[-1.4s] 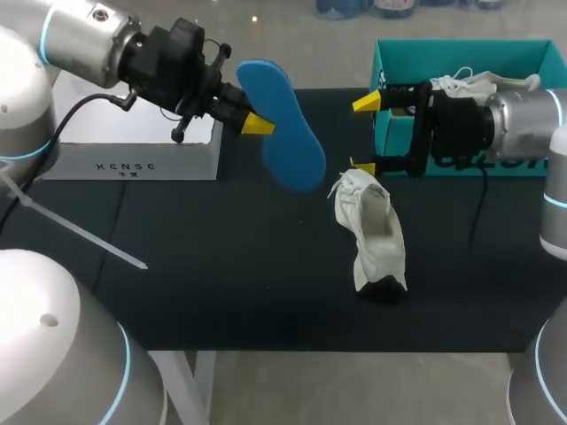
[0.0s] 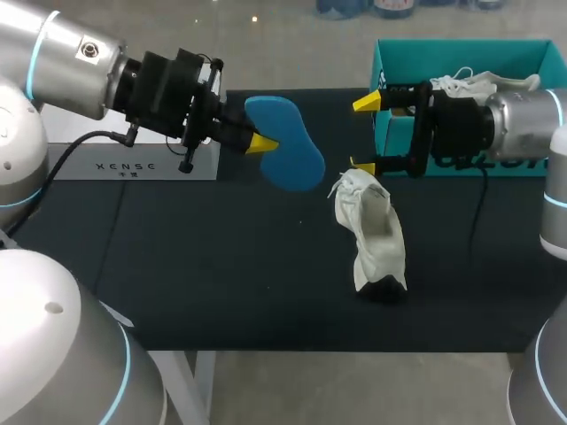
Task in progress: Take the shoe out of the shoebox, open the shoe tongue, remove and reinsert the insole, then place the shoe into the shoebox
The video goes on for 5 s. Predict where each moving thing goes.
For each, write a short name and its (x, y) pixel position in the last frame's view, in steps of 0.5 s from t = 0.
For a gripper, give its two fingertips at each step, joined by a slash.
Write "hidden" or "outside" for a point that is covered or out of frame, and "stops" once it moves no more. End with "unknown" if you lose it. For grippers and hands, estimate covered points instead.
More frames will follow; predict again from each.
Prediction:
black and blue insole: (285, 143) (288, 150) (291, 156) (305, 159) (334, 154) (352, 151) (350, 155) (347, 153) (351, 145) stops
robot's left gripper: (276, 144)/(275, 146) (281, 154)/(280, 156) (276, 166)/(276, 168) (300, 152)/(299, 154) (326, 142)/(325, 144) (351, 143)/(350, 145) (341, 147)/(340, 149) (338, 151)/(338, 153) (344, 153)/(344, 155) (334, 154)/(323, 184) (304, 116)/(277, 168)
robot's right gripper: (353, 110)/(351, 159) (353, 110)/(351, 159) (353, 110)/(351, 159) (353, 110)/(351, 159) (353, 110)/(351, 159) (353, 110)/(351, 159) (353, 110)/(351, 159) (352, 122)/(351, 148) (352, 134)/(352, 137) stops

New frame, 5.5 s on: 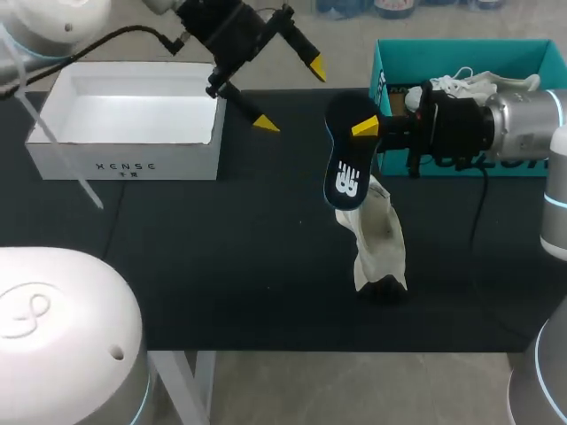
black and blue insole: (351, 149) (351, 149) (351, 149) (351, 149) (351, 149) (351, 149) (359, 158) (365, 164) stops
robot's left gripper: (318, 86)/(277, 130) (334, 81)/(282, 111) (336, 85)/(281, 106) (343, 76)/(287, 96) (364, 74)/(306, 86) (369, 70)/(311, 82) (369, 71)/(311, 82) (369, 71)/(311, 82) (370, 70)/(311, 84) (325, 104)/(274, 125) (294, 110)/(260, 147)
robot's right gripper: (352, 134)/(352, 137) (352, 134)/(352, 137) (352, 134)/(352, 137) (352, 134)/(352, 137) (352, 134)/(352, 137) (352, 134)/(352, 137) (359, 142)/(359, 144) (366, 147)/(366, 150) stops

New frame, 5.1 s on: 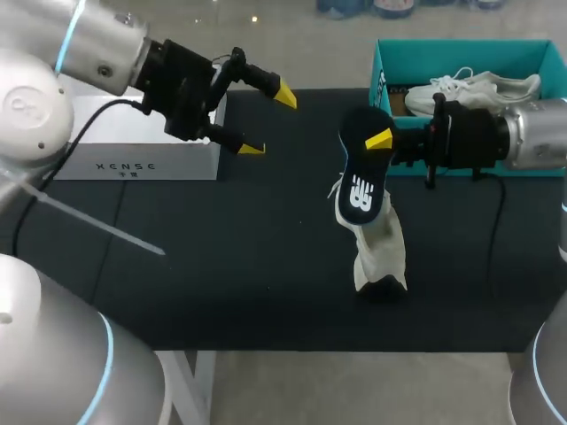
robot's left gripper: (293, 108)/(264, 148) (287, 104)/(281, 150) (291, 111)/(289, 156) (329, 112)/(324, 157) (351, 119)/(343, 165) (349, 123)/(341, 167) (359, 130)/(353, 157) (359, 140)/(356, 153) (358, 147)/(358, 149) (349, 149)/(349, 151) (344, 153)/(344, 155)
robot's right gripper: (366, 147)/(366, 150) (366, 147)/(366, 150) (366, 147)/(366, 150) (366, 147)/(366, 150) (366, 147)/(366, 150) (366, 147)/(366, 150) (366, 147)/(366, 150) (366, 147)/(366, 150) (366, 145)/(366, 152) (401, 137)/(406, 176) (417, 154)/(439, 187)

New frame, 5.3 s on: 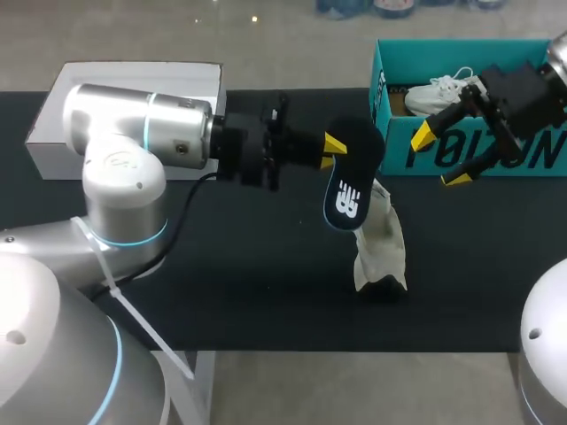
black and blue insole: (353, 173) (349, 172) (347, 172) (347, 172) (348, 173) (349, 174) (349, 174) (349, 174) (349, 174) (349, 185) (353, 208)
robot's left gripper: (345, 154)/(345, 156) (340, 154)/(340, 156) (340, 155)/(339, 157) (338, 155)/(338, 157) (339, 154)/(339, 156) (341, 154)/(340, 157) (341, 155)/(341, 157) (341, 155)/(341, 157) (341, 155)/(341, 157) (342, 165)/(341, 167) (340, 214)/(340, 216)
robot's right gripper: (413, 150)/(441, 180) (428, 187)/(461, 195) (450, 209)/(478, 214) (457, 219)/(487, 211) (481, 227)/(510, 212) (506, 220)/(539, 204) (508, 223)/(541, 209) stops

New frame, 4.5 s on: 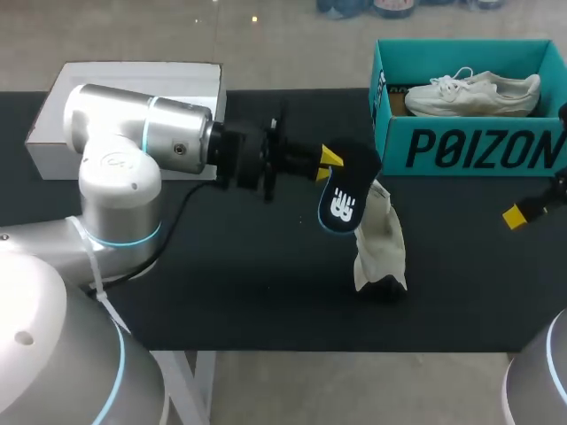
black and blue insole: (349, 185) (353, 208) (358, 232) (376, 236) (378, 238) (377, 233) (379, 228) (382, 228) (381, 237) (382, 230) (380, 231)
robot's left gripper: (342, 165)/(341, 167) (340, 214)/(340, 216) (346, 227)/(346, 229) (370, 225)/(369, 227) (371, 232)/(370, 234) (369, 231)/(368, 233) (373, 222)/(372, 224) (374, 223)/(374, 225) (376, 213)/(369, 232) (376, 228)/(375, 232) (369, 221)/(368, 223)

